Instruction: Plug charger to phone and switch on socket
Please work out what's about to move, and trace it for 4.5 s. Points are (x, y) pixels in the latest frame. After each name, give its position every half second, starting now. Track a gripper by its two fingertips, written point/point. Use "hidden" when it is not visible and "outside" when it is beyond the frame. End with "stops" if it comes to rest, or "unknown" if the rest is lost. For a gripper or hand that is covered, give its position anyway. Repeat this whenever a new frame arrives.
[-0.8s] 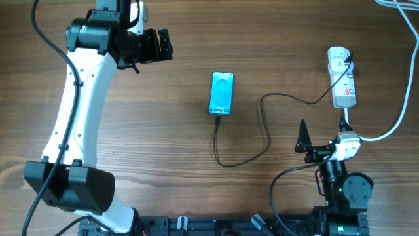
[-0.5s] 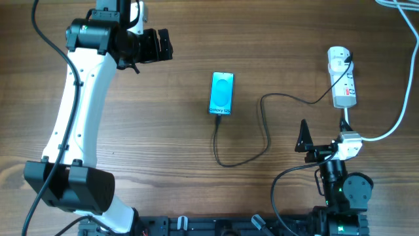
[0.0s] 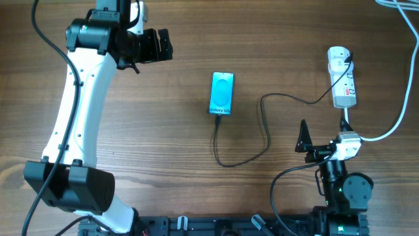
robot's left gripper: (138, 56)/(171, 50) (138, 56)/(171, 50) (139, 60)/(172, 54) (137, 97)/(171, 105) (129, 119)/(163, 128) (118, 125)/(152, 128) (110, 126)/(144, 125) stops

